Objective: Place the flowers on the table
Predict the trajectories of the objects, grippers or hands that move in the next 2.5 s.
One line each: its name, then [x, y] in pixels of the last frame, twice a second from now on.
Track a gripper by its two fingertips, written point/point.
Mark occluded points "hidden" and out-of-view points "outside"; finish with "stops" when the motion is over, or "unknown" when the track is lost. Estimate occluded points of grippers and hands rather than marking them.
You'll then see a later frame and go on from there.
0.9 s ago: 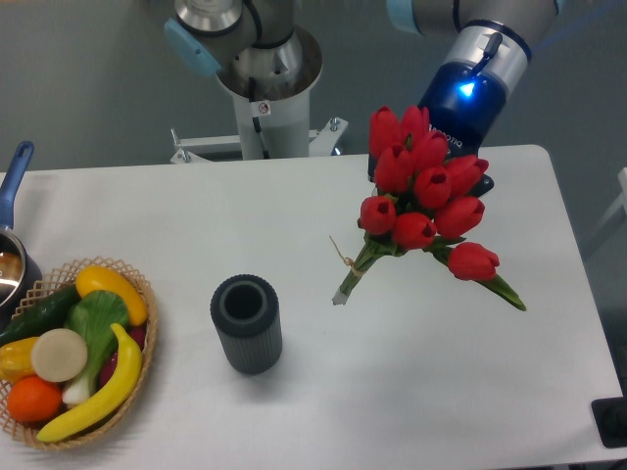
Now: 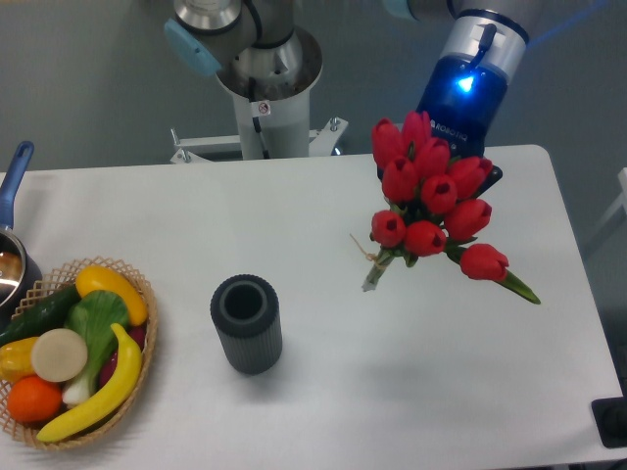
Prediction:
red tulip bouquet: [434, 204] [423, 242] [400, 272] [389, 284] [374, 295] [360, 298]
gripper: [418, 238]/[388, 225] [432, 254]/[402, 245] [427, 262]/[404, 253] [412, 273]/[394, 261] [396, 289]/[380, 277] [402, 298]/[372, 272]

